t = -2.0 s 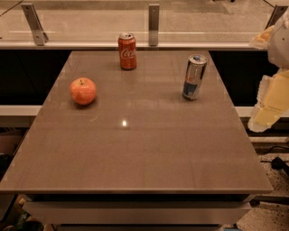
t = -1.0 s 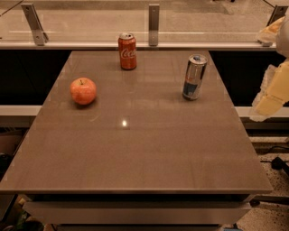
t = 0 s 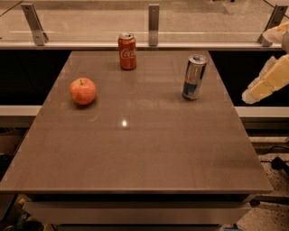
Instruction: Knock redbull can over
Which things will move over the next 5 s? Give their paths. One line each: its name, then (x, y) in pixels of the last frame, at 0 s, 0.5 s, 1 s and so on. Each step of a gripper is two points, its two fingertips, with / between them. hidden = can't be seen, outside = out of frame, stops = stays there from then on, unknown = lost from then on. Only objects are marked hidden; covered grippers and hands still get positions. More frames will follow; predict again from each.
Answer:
white gripper with yellow fingers: (245, 98)/(265, 36) (237, 98)/(262, 40) (230, 98)/(259, 44) (228, 98)/(257, 44) (223, 97)/(250, 47) (215, 97)/(240, 51) (206, 99)/(228, 57) (200, 100)/(218, 60) (195, 101)/(210, 63) (192, 99)/(206, 63) (189, 97)/(204, 64)

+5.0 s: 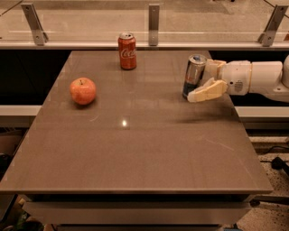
silver and blue Red Bull can: (195, 77) (194, 77) (191, 79) (190, 79) (189, 79) (190, 77) (191, 75) (193, 73) (196, 71) (198, 71) (200, 72)
white gripper with yellow fingers: (189, 97)/(204, 64) (185, 90)/(199, 68) (183, 83)/(195, 71) (182, 83)/(194, 71) (181, 83)/(193, 70) (182, 81)/(193, 68) (183, 79)/(193, 66) (186, 78)/(195, 64) (188, 76)/(197, 62) (190, 76)/(198, 63) (191, 78)/(200, 64)

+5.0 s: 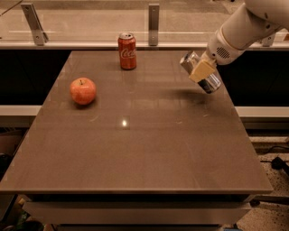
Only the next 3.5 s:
silver and blue Red Bull can: (200, 72) (203, 76) (204, 80) (201, 84) (199, 88) stops
white gripper with yellow fingers: (191, 78)/(200, 64) (194, 82)/(201, 68) (195, 87)/(202, 72) (193, 92)/(200, 77) (191, 97)/(198, 81) (190, 100)/(196, 84) stops

